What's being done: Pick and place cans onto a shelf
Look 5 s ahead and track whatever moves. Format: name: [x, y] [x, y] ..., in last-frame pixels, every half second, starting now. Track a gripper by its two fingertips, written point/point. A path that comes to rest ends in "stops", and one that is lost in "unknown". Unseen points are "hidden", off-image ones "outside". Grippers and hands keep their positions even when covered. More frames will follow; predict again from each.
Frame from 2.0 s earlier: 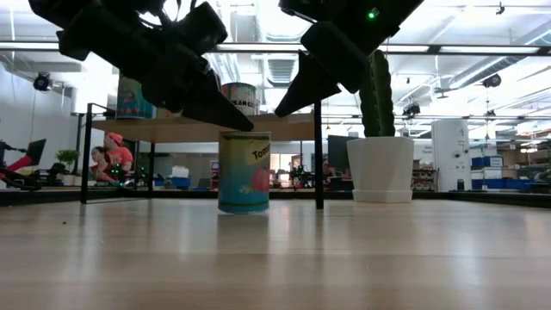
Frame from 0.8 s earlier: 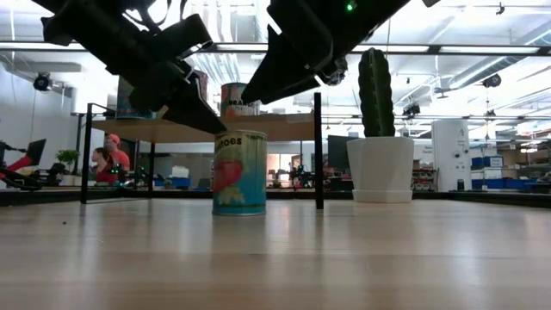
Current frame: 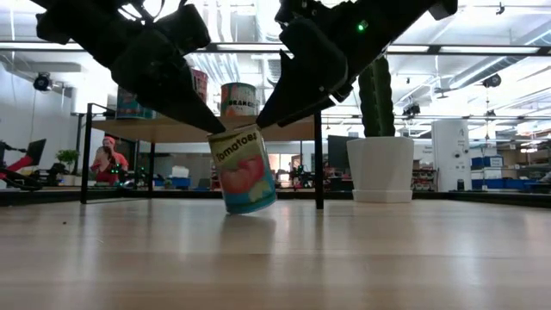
tomatoes can: [242, 170] [246, 171] [240, 172] [237, 172] [234, 171] [251, 69] [273, 43] [278, 58] [282, 77] [282, 80] [282, 83]
robot's left gripper: [222, 129]/[222, 129] [224, 127]/[224, 127] [227, 124]/[227, 124] [227, 123]/[227, 123] [226, 100]/[226, 100] outside outside outside stops
robot's right gripper: [264, 124]/[280, 125] [260, 132]/[277, 131] [244, 170]/[266, 162] [234, 165]/[257, 162] [234, 161]/[253, 159] [255, 59]/[267, 72] [271, 32]/[281, 45] [278, 48]/[286, 57] [279, 69]/[288, 74] [281, 76]/[291, 81] [281, 64]/[292, 72]

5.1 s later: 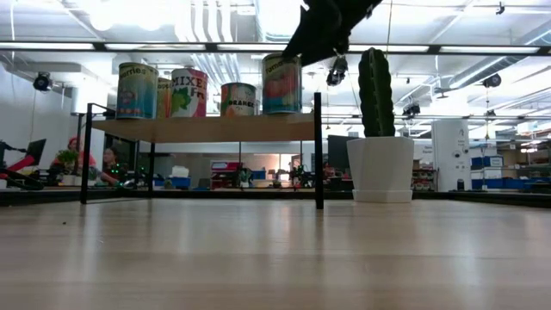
robot's left gripper: outside outside outside outside outside outside [236, 38]/[236, 38] [244, 80]/[244, 80] [239, 90]/[239, 90] [237, 86]/[237, 86] [243, 74]/[243, 74]
robot's right gripper: [283, 60]/[294, 68] [285, 17]/[295, 29] [245, 11]/[250, 16] [234, 28]/[235, 29] [242, 19]/[242, 19] [273, 13]/[273, 13] [303, 5]/[303, 5] stops

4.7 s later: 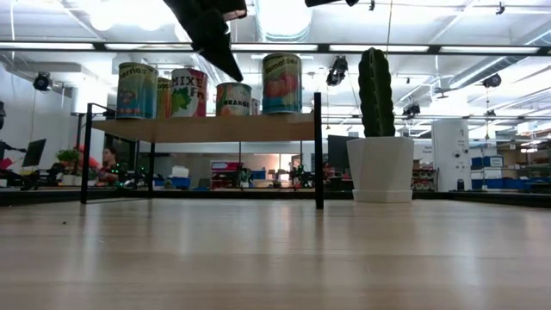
robot's left gripper: [240, 78]/[240, 78] [245, 77]/[245, 77] [249, 92]/[249, 92] [243, 99]/[243, 99] [241, 99]/[241, 99] [241, 97]/[241, 97] [243, 55]/[243, 55] outside outside outside outside
robot's right gripper: [305, 5]/[305, 5] [307, 7]/[307, 7] [309, 10]/[309, 10] [309, 10]/[309, 10] [310, 11]/[310, 11] [315, 23]/[315, 23] [309, 59]/[309, 59] [294, 94]/[294, 94] [294, 95]/[294, 95] [294, 102]/[294, 102] [304, 76]/[304, 76]

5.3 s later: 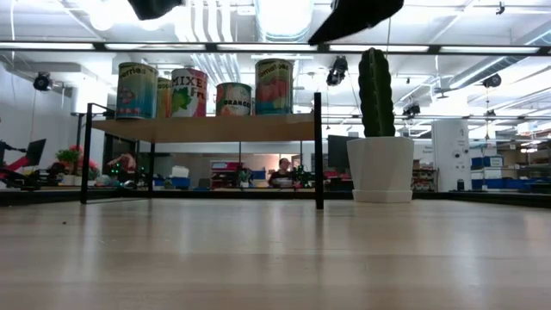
small yellowish can: hidden hidden hidden hidden hidden hidden hidden [224, 0] [276, 1] [280, 30] [283, 75]
robot's left gripper: [185, 6]/[185, 6] outside outside outside outside outside outside outside outside [263, 14]/outside [267, 57]/[282, 48]
robot's right gripper: [309, 48]/[309, 48] [314, 23]/[314, 23] [316, 32]/[316, 32] [320, 33]/[320, 33] [321, 34]/[321, 34] [321, 34]/[321, 34] [324, 37]/[324, 37] [351, 30]/[351, 30] stops

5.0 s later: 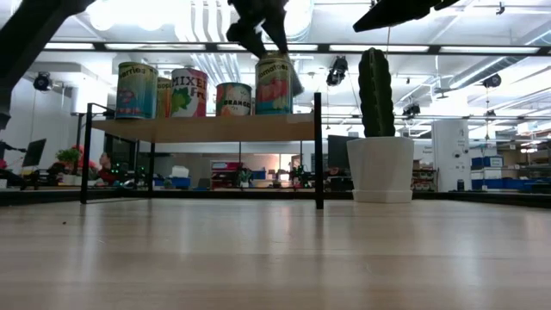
small yellowish can: [283, 75] [281, 85] [278, 94] hidden hidden hidden hidden hidden hidden hidden hidden
robot's left gripper: [267, 57]/[282, 48] [266, 75]/[281, 68] [268, 84]/[283, 78] [268, 84]/[282, 78] [268, 84]/[283, 78] [277, 48]/[287, 37] outside outside outside outside outside
robot's right gripper: [354, 29]/[354, 29] [354, 30]/[354, 30] [354, 30]/[354, 30] [354, 30]/[354, 30] [354, 30]/[354, 30] [354, 30]/[354, 30] [349, 22]/[349, 22] [320, 24]/[320, 24] [276, 47]/[276, 47] [265, 77]/[265, 77] [267, 94]/[267, 94]

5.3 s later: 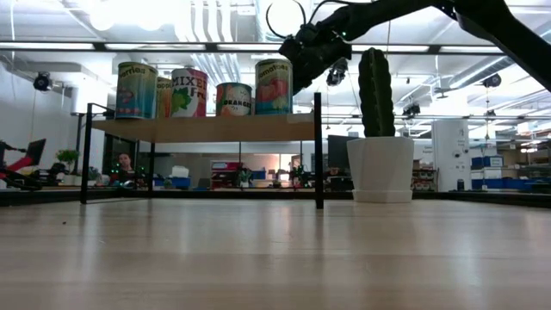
robot's right gripper: [270, 93]/[270, 93] [274, 95]/[274, 95] [278, 86]/[278, 86] [274, 64]/[274, 64] [266, 69]/[266, 69] [270, 85]/[270, 85] [274, 86]/[274, 86] [272, 80]/[272, 80] [293, 60]/[293, 60] [300, 90]/[300, 90] [294, 90]/[294, 90]

